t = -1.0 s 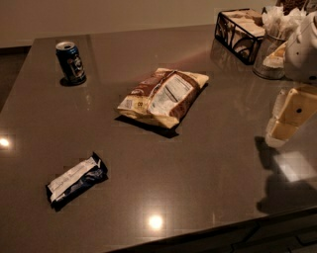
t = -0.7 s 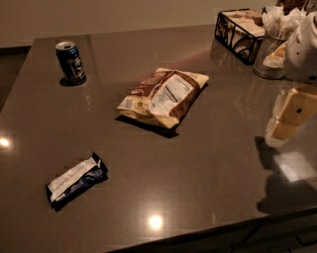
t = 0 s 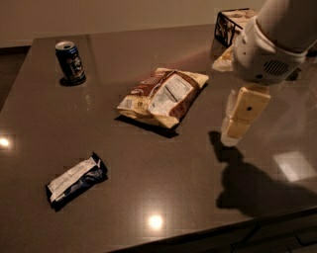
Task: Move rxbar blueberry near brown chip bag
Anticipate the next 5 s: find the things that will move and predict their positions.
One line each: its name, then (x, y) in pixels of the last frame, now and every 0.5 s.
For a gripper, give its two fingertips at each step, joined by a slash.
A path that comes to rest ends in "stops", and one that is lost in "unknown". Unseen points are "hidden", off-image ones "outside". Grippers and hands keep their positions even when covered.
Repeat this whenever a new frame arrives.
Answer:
blue and white rxbar: (77, 181) (77, 181) (77, 181) (77, 181) (77, 181) (77, 181) (75, 183) (74, 186) (75, 187) (106, 150) (133, 129)
robot gripper: (228, 143)/(214, 67) (186, 177)/(158, 90) (158, 204)/(122, 115) (135, 211)/(104, 129) (120, 213)/(90, 139) (109, 211)/(81, 149) (98, 200)/(82, 165) (92, 191)/(85, 176) (93, 192)/(86, 178) (123, 157)/(116, 143) (148, 136)/(142, 123)

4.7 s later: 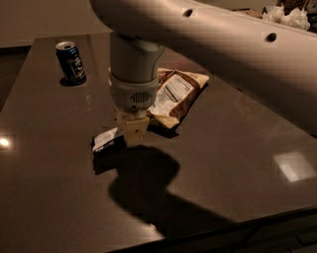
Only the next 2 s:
blue and white rxbar: (117, 138) (141, 124) (166, 110) (174, 118) (181, 126)
brown chip bag: (162, 98) (168, 94) (173, 90) (175, 90) (178, 89)
robot gripper: (133, 145)/(126, 132) (156, 131)/(150, 119) (178, 118)/(173, 105) (184, 125)/(177, 103) (189, 132)/(181, 101)

